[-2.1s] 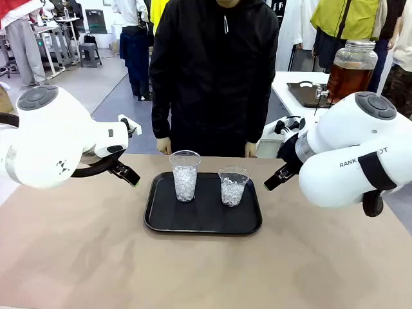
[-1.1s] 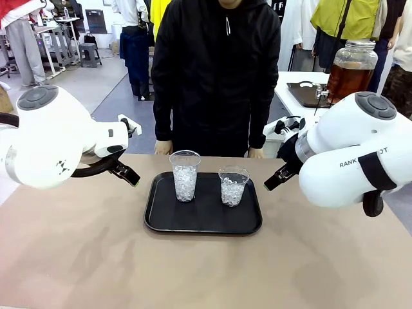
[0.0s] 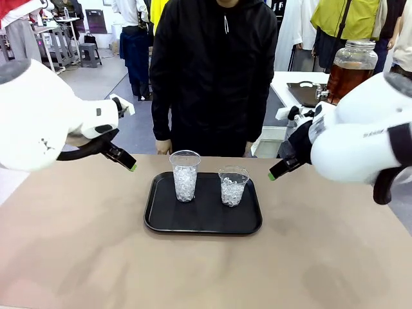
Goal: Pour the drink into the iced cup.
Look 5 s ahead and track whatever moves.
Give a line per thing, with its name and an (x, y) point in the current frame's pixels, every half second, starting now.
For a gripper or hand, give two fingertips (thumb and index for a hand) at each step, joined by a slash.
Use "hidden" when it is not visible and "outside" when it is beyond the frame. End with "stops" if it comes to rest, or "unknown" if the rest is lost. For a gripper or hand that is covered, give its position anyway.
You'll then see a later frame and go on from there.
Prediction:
hand on the left: (171, 154)/(166, 156) (170, 154)/(166, 156) (171, 154)/(168, 156) (173, 153)/(169, 156) (175, 152)/(170, 155) (176, 151)/(171, 154) (177, 151)/(172, 153) (176, 151)/(171, 154) (175, 152)/(171, 154) (177, 150)/(173, 153) (180, 147)/(176, 150)
hand on the right: (245, 154)/(246, 157) outside outside outside outside (252, 156)/(256, 159) (250, 156)/(253, 158) (252, 156)/(257, 157) (253, 126)/(255, 127) (227, 118)/(217, 127) (209, 129)/(193, 144)
robot's left gripper: (132, 167)/(112, 155) (121, 143)/(103, 138) (130, 120)/(116, 130) (132, 121)/(120, 134) (132, 120)/(119, 133) (113, 112)/(109, 134) (108, 118)/(109, 142) (112, 114)/(115, 140) stops
robot's right gripper: (294, 166)/(272, 176) (309, 139)/(289, 140) (312, 133)/(300, 120) (312, 140)/(302, 124) (314, 140)/(304, 124) (313, 147)/(309, 121) (310, 152)/(311, 124) (305, 145)/(307, 116) stops

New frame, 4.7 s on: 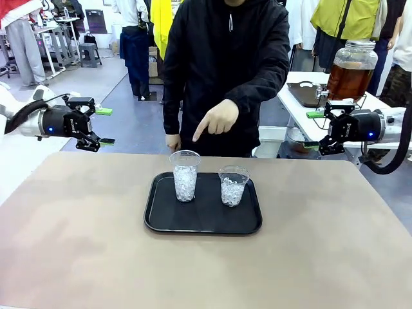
hand on the left: (179, 149)/(174, 152) (181, 146)/(177, 149) (183, 144)/(179, 146) (177, 148)/(171, 151) (171, 152)/(167, 154) (166, 154)/(162, 156) stops
hand on the right: (210, 126)/(194, 140) (208, 131)/(192, 146) (205, 135)/(191, 152) (206, 134)/(192, 151) (207, 135)/(192, 152) (207, 136)/(192, 153) (207, 135)/(192, 152) (205, 135)/(191, 152) stops
robot's left gripper: (112, 115)/(115, 142) (112, 115)/(115, 142) (112, 115)/(115, 142) (112, 126)/(117, 146) (109, 141)/(118, 150) (109, 141)/(118, 149) (119, 156)/(129, 149) (134, 168)/(139, 151) (136, 169)/(140, 152) (142, 169)/(145, 152) (153, 177)/(154, 160)

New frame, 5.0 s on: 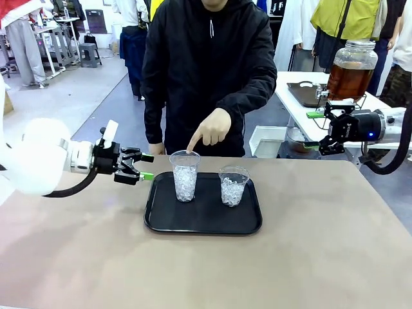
tall clear plastic cup with ice: (185, 176) (185, 176) (185, 176) (185, 176) (185, 176) (185, 176) (185, 176) (185, 176) (186, 174) (195, 148) (203, 120)
hand on the left: (164, 154)/(160, 157) (165, 155)/(160, 158) (167, 155)/(162, 158) (167, 155)/(163, 158) (167, 156)/(162, 159) (167, 156)/(162, 159) (167, 156)/(163, 159) (168, 156)/(163, 159) (170, 155)/(165, 159) (173, 153)/(169, 157) (177, 151)/(173, 154)
hand on the right: (203, 136)/(188, 153) (213, 129)/(198, 140) (236, 145)/(234, 150) (246, 155)/(250, 158) (246, 156)/(248, 159) (245, 156)/(248, 159) (246, 156)/(248, 159) (246, 156)/(249, 159) (249, 155)/(251, 159) (251, 155)/(254, 158) (252, 155)/(256, 159)
robot's left gripper: (153, 177)/(154, 160) (160, 181)/(160, 164) (165, 184)/(166, 167) (171, 183)/(173, 167) (176, 186)/(178, 170) (183, 184)/(184, 168) (188, 184)/(189, 169) (191, 185)/(192, 170) (194, 182)/(195, 172) (201, 159)/(200, 149) (213, 118)/(211, 111)

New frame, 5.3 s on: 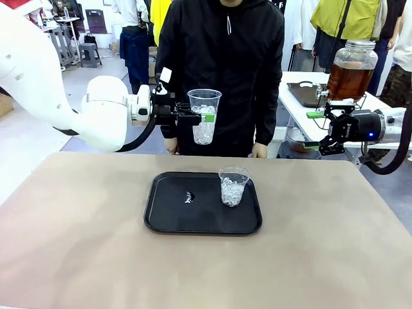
hand on the left: (177, 151)/(174, 154) (177, 151)/(174, 154) (177, 151)/(174, 154) (179, 147)/(176, 151) (184, 145)/(181, 148) (185, 144)/(182, 148) (183, 144)/(181, 147) (181, 144)/(179, 147) (178, 144)/(177, 147) (175, 145)/(174, 149) (173, 147)/(170, 150)
hand on the right: (253, 156)/(257, 159) (233, 122)/(228, 108) (209, 97)/(198, 93) (196, 99)/(202, 104) (195, 100)/(199, 104) (195, 100)/(198, 104) (196, 99)/(200, 103) (198, 98)/(203, 101) (199, 97)/(205, 100) (198, 98)/(203, 102) (195, 100)/(200, 105)
robot's left gripper: (213, 119)/(211, 113) (214, 120)/(211, 114) (214, 120)/(211, 114) (214, 120)/(211, 114) (214, 120)/(212, 114) (214, 120)/(212, 113) (214, 120)/(212, 113) (210, 122)/(207, 113) (192, 128)/(190, 119) (155, 140)/(158, 127) (134, 150)/(138, 135)

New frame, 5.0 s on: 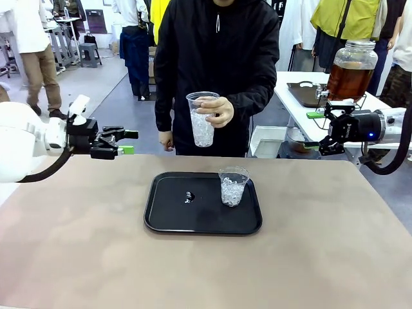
tall clear plastic cup with ice: (203, 118) (205, 119) (241, 115) (284, 111) (295, 108) (306, 105) (309, 107) stops
hand on the left: (173, 147)/(170, 150) (167, 151)/(164, 154) (173, 154)/(169, 157) (219, 147)/(216, 152) (271, 108)/(270, 108) (324, 70)/(324, 64) (324, 75)/(326, 70) (326, 78)/(329, 72) (329, 79)/(332, 73) stops
hand on the right: (195, 100)/(200, 105) (197, 102)/(203, 107) (236, 100)/(246, 107) (279, 98)/(290, 106) (291, 94)/(302, 100) (303, 90)/(314, 95) (306, 92)/(316, 96) (307, 93)/(317, 97) stops

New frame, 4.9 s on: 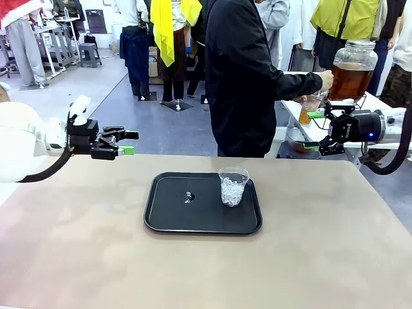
tall clear plastic cup with ice: (309, 108) (309, 108) (309, 108) (309, 108) (308, 107) (304, 107) (294, 108) (285, 89) (305, 71) (312, 79) (313, 80)
hand on the left: (330, 80)/(333, 74) (330, 80)/(333, 74) (330, 80)/(333, 74) (329, 79)/(332, 74) (325, 81)/(328, 76) (320, 84)/(323, 80) (320, 82)/(324, 82) (308, 102)/(312, 105) (290, 113)/(292, 118) (277, 120)/(280, 126) (276, 122)/(279, 127)
hand on the right: (306, 95)/(316, 97) (306, 95)/(316, 97) (306, 95)/(316, 97) (306, 95)/(316, 97) (306, 95)/(316, 97) (305, 95)/(315, 97) outside (286, 82)/(294, 79) (307, 65)/(312, 61) (316, 73)/(318, 68) (317, 75)/(319, 70)

